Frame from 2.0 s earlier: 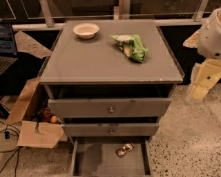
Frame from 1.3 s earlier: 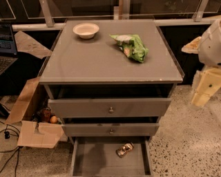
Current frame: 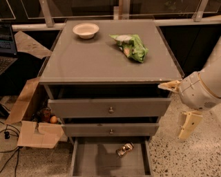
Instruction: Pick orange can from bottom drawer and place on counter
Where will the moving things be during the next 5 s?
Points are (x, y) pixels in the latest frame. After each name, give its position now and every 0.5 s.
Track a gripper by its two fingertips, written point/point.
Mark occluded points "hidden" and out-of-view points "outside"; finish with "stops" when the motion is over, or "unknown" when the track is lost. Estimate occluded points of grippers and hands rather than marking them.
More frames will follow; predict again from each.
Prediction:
robot gripper: (158, 86)/(181, 140) (152, 104)/(175, 157) (148, 118)/(168, 167) (147, 125)/(162, 172) (148, 127)/(159, 174) (150, 127)/(154, 171) (152, 121)/(146, 160) (152, 123)/(145, 162) (151, 128)/(142, 168) (147, 133)/(140, 170) (144, 137)/(137, 173)

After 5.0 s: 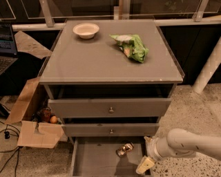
robot gripper: (144, 137)/(137, 173) (143, 138)/(139, 173) (137, 141)/(142, 176) (136, 140)/(142, 175) (134, 143)/(138, 176) (133, 142)/(136, 176) (132, 143)/(134, 176) (133, 142)/(133, 173) (132, 142)/(132, 171) (132, 142)/(131, 171) (132, 142)/(130, 170)

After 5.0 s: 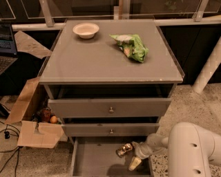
orange can: (125, 150) (125, 150) (125, 150) (125, 150) (123, 150) (123, 151) (121, 153) (121, 153) (121, 153) (123, 153) (124, 152)
robot gripper: (132, 142)/(130, 170) (131, 142)/(128, 168) (129, 139)/(126, 165) (128, 140)/(126, 165) (126, 140)/(125, 165) (125, 142)/(124, 164) (123, 147)/(123, 159) (123, 147)/(123, 159) (123, 147)/(123, 158) (125, 147)/(124, 159) (128, 147)/(124, 159)

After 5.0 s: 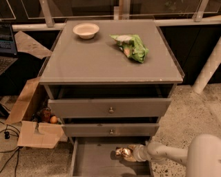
orange can: (124, 152) (124, 151) (124, 150) (124, 150) (124, 151) (122, 151) (118, 151) (116, 145) (114, 143) (111, 134) (108, 123)
robot gripper: (128, 147)/(124, 159) (127, 145)/(125, 158) (126, 143)/(126, 156) (126, 142)/(127, 156) (126, 143)/(126, 157) (124, 143)/(125, 157) (119, 142)/(121, 157) (117, 134)/(119, 151) (115, 132)/(118, 149) (111, 122)/(115, 141) (108, 110)/(114, 131)

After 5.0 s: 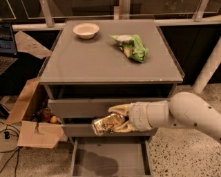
orange can: (108, 123) (106, 110) (102, 102) (100, 93) (98, 79) (96, 65) (97, 52) (96, 48) (92, 50) (89, 54) (88, 56)
robot gripper: (108, 110)/(114, 131) (106, 97)/(111, 118) (102, 88)/(107, 109) (100, 80)/(105, 101) (98, 65)/(104, 87) (96, 51)/(103, 74) (97, 38)/(103, 61) (97, 34)/(102, 56) (93, 38)/(99, 58) (90, 41)/(96, 61) (88, 43)/(95, 63)

